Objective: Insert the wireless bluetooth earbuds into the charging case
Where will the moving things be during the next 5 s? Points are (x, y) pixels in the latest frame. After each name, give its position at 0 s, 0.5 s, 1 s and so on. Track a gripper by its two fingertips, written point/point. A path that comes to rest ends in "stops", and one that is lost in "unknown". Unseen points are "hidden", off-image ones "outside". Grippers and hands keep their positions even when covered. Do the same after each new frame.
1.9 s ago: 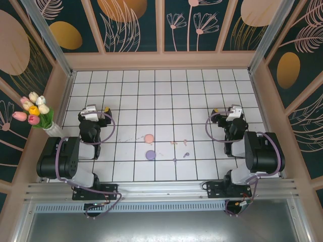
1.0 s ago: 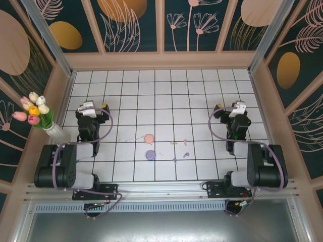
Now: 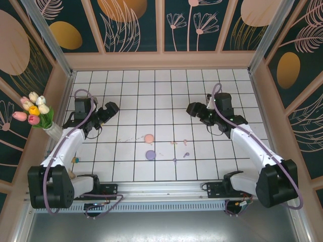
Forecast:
pink charging case: (149, 139) (149, 139) (149, 139) (149, 139) (149, 139) (149, 139) hidden hidden (165, 105) (163, 101) (162, 105)
robot's left gripper: (105, 119)/(116, 108) (106, 120)/(118, 110) (103, 118)/(116, 108) (101, 114)/(115, 104) (101, 114)/(115, 104) (101, 114)/(115, 104) (101, 114)/(115, 104) (107, 113)/(119, 103) (121, 113)/(128, 105) (136, 112)/(143, 108) (145, 109)/(153, 106)
robot's right gripper: (188, 109)/(197, 115) (160, 123)/(171, 124) (144, 134)/(155, 132) (143, 135)/(155, 134) (144, 138)/(156, 137) (144, 138)/(155, 137) (145, 139)/(153, 138) (152, 126)/(160, 127) (163, 101)/(170, 105) (160, 96)/(165, 101) (160, 101)/(164, 108)

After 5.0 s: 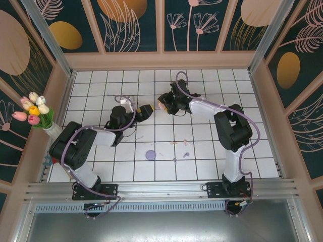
pink charging case: (162, 105) (159, 106) (157, 106) (157, 106) (156, 106) (156, 106) (156, 106) (158, 106) (166, 106) stops
robot's left gripper: (146, 109)/(153, 106) (150, 112)/(156, 110) (151, 112)/(157, 110) (152, 110)/(157, 108) (153, 108)/(157, 107) (154, 107)/(157, 106) (155, 106)/(157, 106) (157, 109)/(159, 108) (166, 108)/(168, 108) stops
robot's right gripper: (160, 101)/(164, 108) (158, 102)/(162, 108) (155, 101)/(160, 108) (154, 102)/(159, 108) (154, 102)/(158, 109) (153, 102)/(158, 109) (154, 102)/(158, 108) (168, 93)/(173, 103) (180, 105)/(187, 109) (176, 109)/(181, 110) (172, 107)/(177, 108)

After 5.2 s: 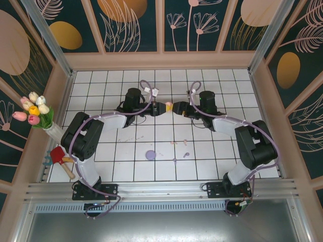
pink charging case: (169, 106) (168, 104) (169, 103) (170, 102) (170, 102) (169, 102) (168, 101) (169, 98) (171, 97) (172, 101) (172, 103)
robot's left gripper: (167, 107)/(169, 108) (167, 105)/(169, 106) (168, 104)/(170, 105) (169, 103)/(170, 103) (169, 103)/(170, 103) (168, 102)/(169, 103) (168, 102)/(169, 103) (166, 103)/(171, 104) (166, 86)/(174, 92) (164, 99)/(170, 103) (167, 102)/(171, 106)
robot's right gripper: (171, 107)/(176, 109) (176, 107)/(181, 109) (176, 105)/(178, 106) (174, 105)/(176, 106) (173, 103)/(175, 104) (171, 102)/(172, 103) (171, 103)/(171, 103) (172, 102)/(172, 102) (175, 95)/(175, 95) (176, 101)/(176, 101) (174, 103)/(175, 103)

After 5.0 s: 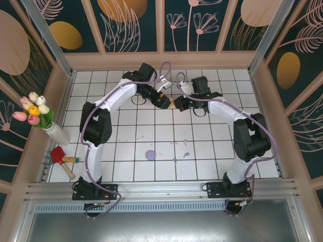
pink charging case: (172, 103) (171, 104) (171, 104) (171, 104) (171, 104) (170, 105) (166, 103) (159, 100) (152, 96) (146, 92) (145, 91)
robot's left gripper: (167, 102)/(171, 106) (168, 104)/(171, 106) (168, 103)/(170, 106) (168, 104)/(170, 105) (169, 105)/(170, 106) (169, 105)/(170, 106) (164, 104)/(166, 105) (155, 102)/(157, 103) (145, 96)/(148, 98) stops
robot's right gripper: (174, 103)/(175, 103) (174, 104)/(174, 104) (173, 104)/(173, 104) (173, 104)/(173, 104) (174, 105)/(174, 105) (174, 103)/(177, 102) (183, 95)/(190, 95) (178, 117)/(186, 119) (183, 123)/(190, 127) (172, 98)/(180, 101) (180, 99)/(187, 103)

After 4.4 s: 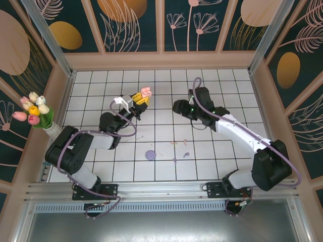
pink charging case: (146, 93) (145, 91) (144, 90) (143, 89) stops
robot's right gripper: (175, 107)/(182, 110) (177, 90)/(184, 94) (183, 123)/(190, 126) (182, 134)/(188, 136) (182, 137)/(188, 139) (182, 138)/(188, 140) stops

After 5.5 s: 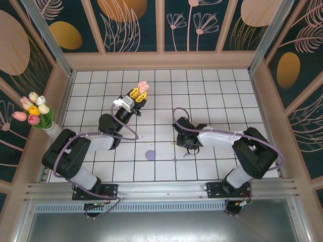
pink charging case: (143, 87) (143, 87) (143, 87) (144, 87) (147, 88) (152, 88) (156, 88) (159, 86) (162, 84) stops
robot's left gripper: (142, 89)/(146, 92) (142, 89)/(146, 92) (142, 89)/(146, 92) (143, 89)/(146, 92) (145, 90)/(148, 93) (151, 90)/(153, 93) (155, 90)/(157, 93) (159, 88)/(161, 92) (161, 86)/(162, 90) stops
robot's right gripper: (181, 142)/(186, 143) (181, 142)/(186, 144) (182, 143)/(186, 144) (183, 141)/(185, 141) (188, 117)/(190, 118) (183, 82)/(186, 83) (175, 74)/(177, 75) (171, 77)/(173, 76) (169, 77)/(170, 77) (166, 79)/(168, 78) (165, 80)/(166, 80)

